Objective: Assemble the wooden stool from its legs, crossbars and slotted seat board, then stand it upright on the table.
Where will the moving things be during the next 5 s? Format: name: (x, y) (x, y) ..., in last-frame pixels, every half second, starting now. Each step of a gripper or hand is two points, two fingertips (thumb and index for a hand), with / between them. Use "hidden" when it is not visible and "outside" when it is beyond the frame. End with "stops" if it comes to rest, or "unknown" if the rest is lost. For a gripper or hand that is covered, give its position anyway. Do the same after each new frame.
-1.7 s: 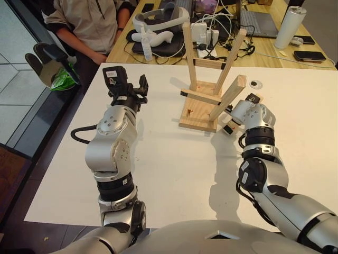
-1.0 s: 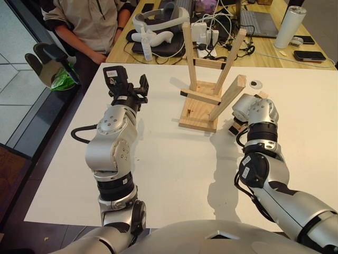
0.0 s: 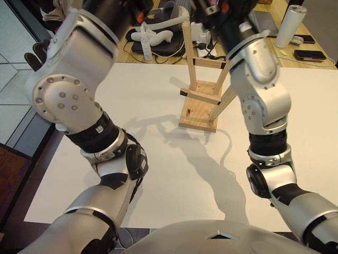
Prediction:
wooden stool leg: hidden (180, 15) (180, 28) (170, 32) (172, 34) (167, 35) (142, 44) (132, 67) (154, 87) (165, 88) (169, 88)
left gripper: outside outside (151, 0)/(182, 0) outside outside (135, 0)/(158, 0) (107, 4)/(132, 4) (96, 28)/(121, 26) (122, 59)/(139, 54) (139, 60)/(155, 56) (148, 58)/(163, 56)
right gripper: (187, 0)/(206, 0) (172, 19)/(195, 8) (174, 48)/(194, 29) (171, 60)/(189, 43) (177, 64)/(195, 45) (181, 65)/(198, 43) (179, 66)/(195, 39) outside (274, 69)/(308, 78) (269, 72)/(296, 80) (258, 97)/(281, 98)

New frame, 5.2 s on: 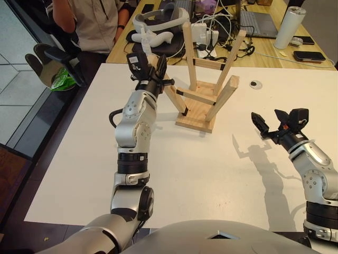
wooden stool leg: (169, 87) (170, 88) (177, 89) (176, 91) (185, 94) (188, 95) (186, 93) (184, 92) (181, 91) (179, 87) (180, 82)
wooden stool frame: (206, 88) (205, 88) (209, 89) (208, 90) (213, 90) (215, 89) (214, 88) (212, 88) (211, 88) (208, 86) (208, 85)
left gripper: (150, 57)/(164, 55) (153, 59)/(167, 57) (167, 61)/(181, 60) (166, 74)/(179, 73) (180, 83)/(193, 85) (183, 86)/(196, 89) (178, 80)/(192, 81) outside (180, 44)/(197, 48) outside outside
right gripper: (252, 112)/(275, 110) (247, 114)/(270, 111) (245, 105)/(269, 100) (241, 103)/(266, 97) (240, 102)/(264, 97) (239, 101)/(263, 95) (236, 100)/(260, 95) (231, 102)/(255, 96) (231, 102)/(256, 95) (234, 98)/(258, 92) (236, 89)/(255, 85)
hand on the left: outside outside (77, 2)/(88, 14) (104, 46)/(104, 54) (109, 54)/(108, 62) (109, 55)/(108, 62) (96, 51)/(95, 58) (90, 50)/(90, 57) (110, 58)/(109, 64) outside outside
hand on the right: (115, 40)/(113, 48) (115, 40)/(113, 48) (115, 40)/(114, 48) (116, 41)/(113, 49) (114, 43)/(112, 52) (112, 48)/(110, 56) (111, 50)/(109, 57) outside (112, 45)/(112, 53) outside outside

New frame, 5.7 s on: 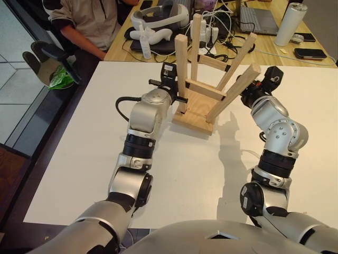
wooden stool leg: (182, 75) (186, 80) (186, 88) (180, 95) (179, 96) (180, 97) (183, 98) (188, 100) (192, 102) stops
wooden stool frame: (208, 85) (210, 87) (211, 89) (209, 88) (208, 88) (208, 89) (210, 90) (213, 91) (215, 91) (213, 91) (210, 89)
left gripper: (175, 77)/(184, 79) (179, 82)/(188, 85) (177, 91)/(187, 93) (172, 98)/(183, 99) (172, 99)/(182, 100) (172, 99)/(183, 100) (173, 99)/(183, 100) (177, 96)/(186, 98) (170, 91)/(177, 92) (147, 81)/(153, 81) (135, 75)/(141, 74)
right gripper: (238, 78)/(251, 77) (241, 81)/(253, 79) (243, 83)/(253, 80) (241, 83)/(251, 81) (241, 84)/(251, 81) (242, 84)/(252, 81) (243, 80)/(257, 78) (262, 44)/(285, 44) (247, 30)/(275, 19) (180, 84)/(202, 60) (180, 94)/(197, 78)
hand on the left: (106, 54)/(104, 60) (91, 47)/(92, 54) (87, 41)/(89, 47) (134, 64)/(144, 60) (163, 80)/(178, 74) (169, 55)/(187, 47) (185, 22)/(210, 1) (152, 45)/(169, 32) (84, 70)/(84, 75) (82, 59)/(81, 65) (79, 45)/(75, 52)
hand on the right: outside outside outside (99, 11)/(96, 17) (90, 18)/(88, 26) (122, 45)/(128, 52) (179, 81)/(200, 85) (157, 85)/(180, 85) (115, 65)/(125, 68) (101, 28)/(99, 38) (125, 17)/(125, 23)

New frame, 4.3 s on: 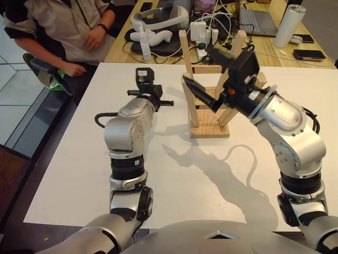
wooden stool leg: (190, 102) (190, 102) (193, 97) (195, 93) (215, 89) (234, 85) (250, 83) (249, 83) (250, 83) (250, 83) (247, 84)
wooden stool frame: (213, 91) (213, 91) (204, 87) (195, 84) (210, 83) (224, 83) (236, 83) stops
left gripper: (154, 85)/(160, 86) (136, 76)/(142, 75) (134, 74)/(140, 73) (133, 72)/(139, 71) (133, 72)/(139, 71) (133, 72)/(139, 71) (135, 74)/(141, 73) (144, 88)/(149, 87) (152, 98)/(156, 97) (154, 101)/(158, 100) (153, 101)/(157, 100)
right gripper: (182, 76)/(207, 48) (176, 96)/(195, 78) (185, 90)/(200, 79) (194, 83)/(205, 79) (219, 83)/(229, 80) (244, 84)/(253, 80) (258, 85)/(266, 80) (232, 87)/(236, 77) (223, 86)/(225, 73) (222, 85)/(223, 71) (218, 85)/(218, 71)
hand on the left: (84, 68)/(84, 73) (79, 45)/(76, 52) (79, 44)/(74, 52) stops
hand on the right: (86, 36)/(82, 48) (125, 17)/(125, 23) outside outside outside outside (124, 20)/(123, 25) (123, 19)/(121, 24) stops

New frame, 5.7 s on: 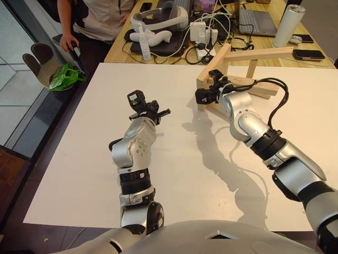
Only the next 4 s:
wooden stool leg: (243, 85) (255, 78) (256, 77) (236, 77) (228, 75) (225, 78) (225, 90) (229, 103) (227, 103)
wooden stool frame: (232, 82) (241, 77) (241, 77) (220, 79) (208, 77) (198, 68) (198, 70) (204, 78) (202, 79)
left gripper: (152, 102)/(156, 101) (158, 103)/(162, 102) (158, 103)/(162, 102) (158, 103)/(162, 102) (158, 103)/(162, 102) (158, 103)/(162, 102) (151, 103)/(155, 102) (142, 104)/(147, 103) (146, 105)/(151, 104)
right gripper: (213, 85)/(212, 71) (234, 81)/(236, 65) (232, 80)/(233, 68) (210, 83)/(209, 71) (202, 79)/(200, 66) (201, 69)/(203, 55) (209, 75)/(218, 65) (225, 92)/(239, 87) (230, 106)/(247, 102)
hand on the left: (79, 43)/(72, 50) (79, 43)/(72, 50) (79, 43)/(72, 50) (79, 44)/(72, 51) (79, 45)/(73, 51) (80, 45)/(73, 52) (104, 35)/(103, 36) (135, 22)/(142, 14) (135, 23)/(142, 15)

